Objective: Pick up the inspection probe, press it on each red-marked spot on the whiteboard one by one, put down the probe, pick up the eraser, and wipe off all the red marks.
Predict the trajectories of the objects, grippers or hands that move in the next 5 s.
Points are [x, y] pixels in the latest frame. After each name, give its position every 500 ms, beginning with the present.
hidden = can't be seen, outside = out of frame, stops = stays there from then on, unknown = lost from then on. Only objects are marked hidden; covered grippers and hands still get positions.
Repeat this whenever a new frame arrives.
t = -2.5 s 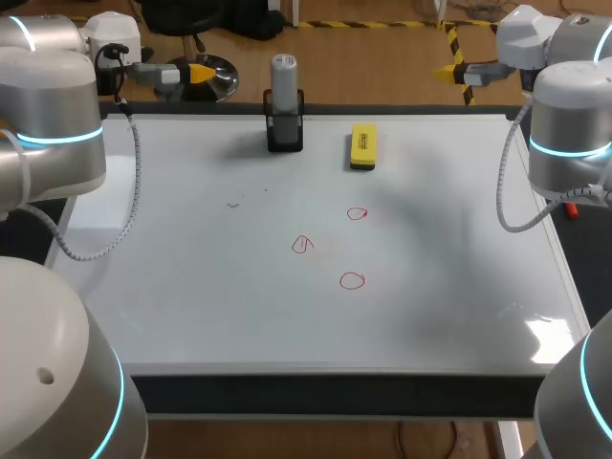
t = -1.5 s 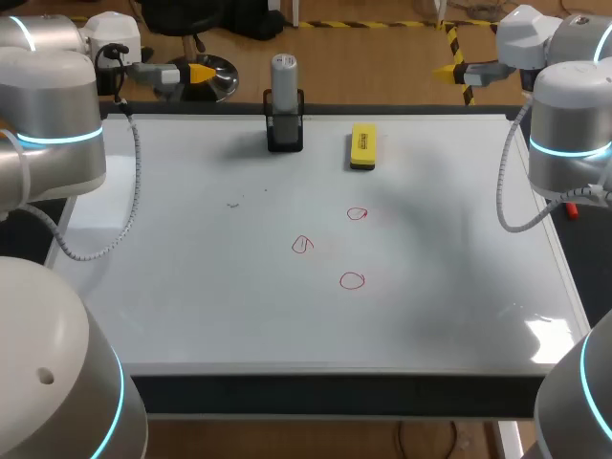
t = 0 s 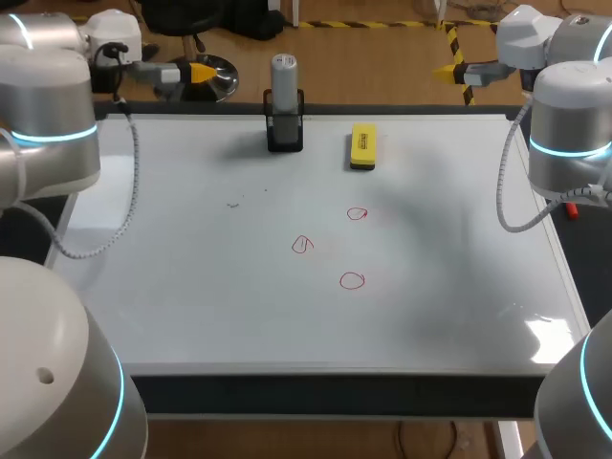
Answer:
robot's left gripper: [183, 58] [205, 55] [227, 63] [254, 71] [262, 78] [275, 79] [283, 77] [290, 77] [292, 82] stops

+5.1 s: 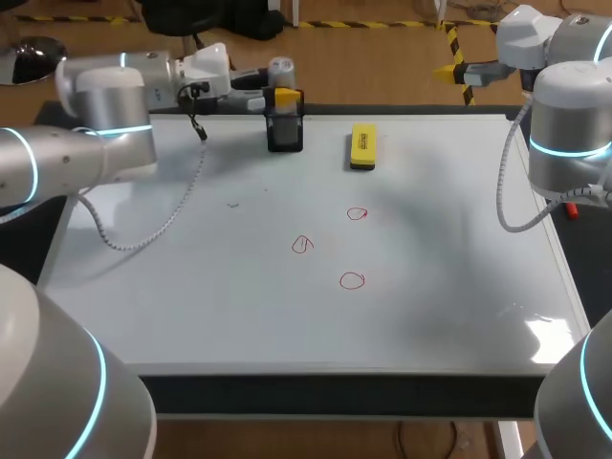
grey inspection probe: [283, 100] [282, 90] [280, 79] [277, 54] [267, 40] [248, 55] [236, 89] [229, 128] [220, 145] [210, 156] [202, 165]
robot's left gripper: [290, 83] [289, 78] [287, 60] [283, 29] [273, 9] [256, 19] [239, 65] [236, 104] [232, 130] [221, 138] [207, 139]

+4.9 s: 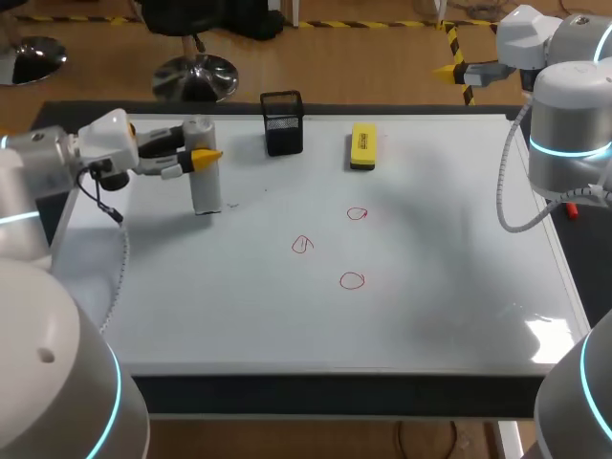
robot's right gripper: [464, 52] [464, 52] [449, 50] [412, 69] [400, 82] [391, 97] [371, 109] [363, 119] [369, 126] [366, 126] [369, 132]

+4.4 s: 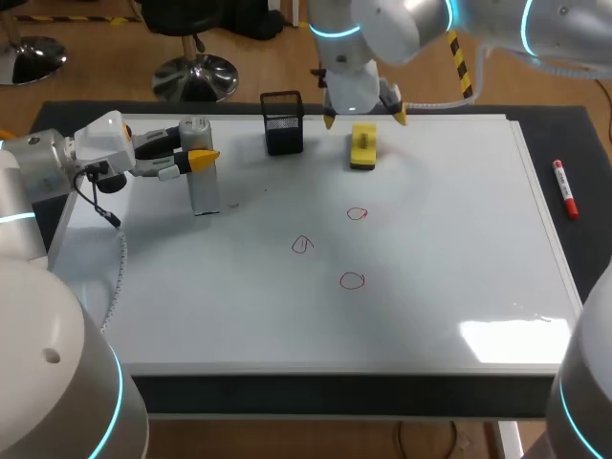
yellow whiteboard eraser: [363, 146] [363, 146] [363, 146] [364, 147] [365, 148] [364, 142] [382, 120] [411, 88] [444, 88] [467, 94] [474, 98]
robot's right gripper: [368, 125] [369, 132] [368, 135] [364, 140] [367, 142] [367, 139] [386, 117] [416, 87] [451, 86] [474, 92] [481, 98]

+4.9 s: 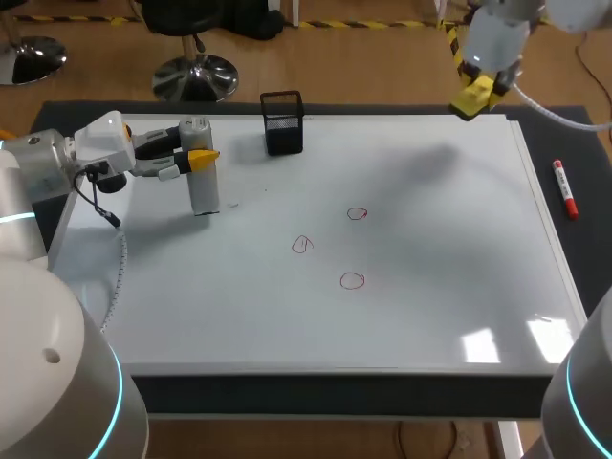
grey inspection probe: [200, 165] [200, 165] [200, 165] [229, 164] [262, 181] [295, 198] [298, 208] [296, 209] [293, 203] [285, 193] [256, 170]
robot's left gripper: [205, 140] [205, 140] [205, 140] [233, 139] [278, 153] [303, 175] [306, 186] [304, 191] [303, 192] [295, 173] [263, 147]

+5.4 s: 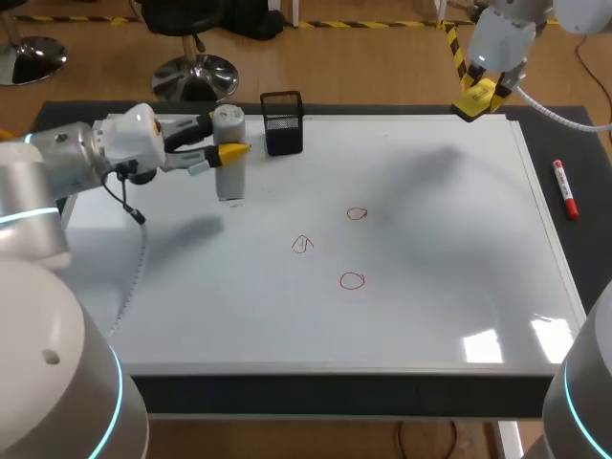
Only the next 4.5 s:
grey inspection probe: [229, 153] [206, 143] [193, 145] stops
yellow whiteboard eraser: [475, 99] [475, 99] [475, 99] [475, 99] [453, 104] [420, 115] [365, 149] [324, 185] [300, 220] [294, 235]
robot's left gripper: [237, 130] [211, 120] [195, 121] stops
robot's right gripper: [483, 98] [483, 98] [483, 98] [483, 98] [470, 102] [426, 109] [363, 146] [324, 182] [300, 217] [297, 229]

